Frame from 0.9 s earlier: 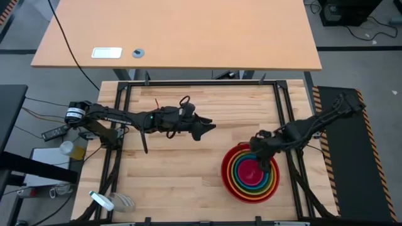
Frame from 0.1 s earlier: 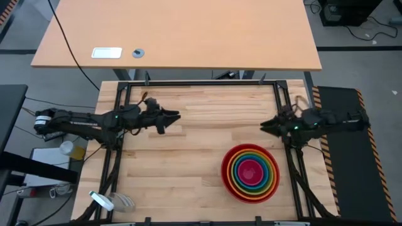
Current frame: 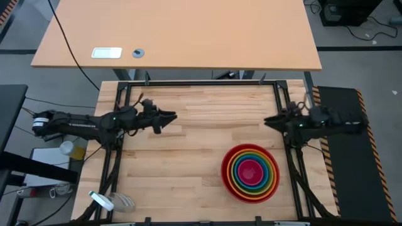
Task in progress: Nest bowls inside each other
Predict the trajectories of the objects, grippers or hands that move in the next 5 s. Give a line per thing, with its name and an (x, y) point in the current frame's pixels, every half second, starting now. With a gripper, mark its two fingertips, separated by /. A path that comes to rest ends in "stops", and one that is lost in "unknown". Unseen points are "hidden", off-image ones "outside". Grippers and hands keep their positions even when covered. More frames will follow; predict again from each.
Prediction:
robot's left gripper: (176, 113)/(177, 116) (165, 118)/(165, 120) (159, 119)/(160, 121) (160, 123)/(160, 125) (159, 121)/(160, 123) (158, 121)/(160, 127) stops
robot's right gripper: (263, 124)/(263, 121) (269, 118)/(270, 116) (268, 112)/(268, 110) (258, 114)/(257, 113) (256, 112)/(256, 111) (254, 115)/(257, 110) stops

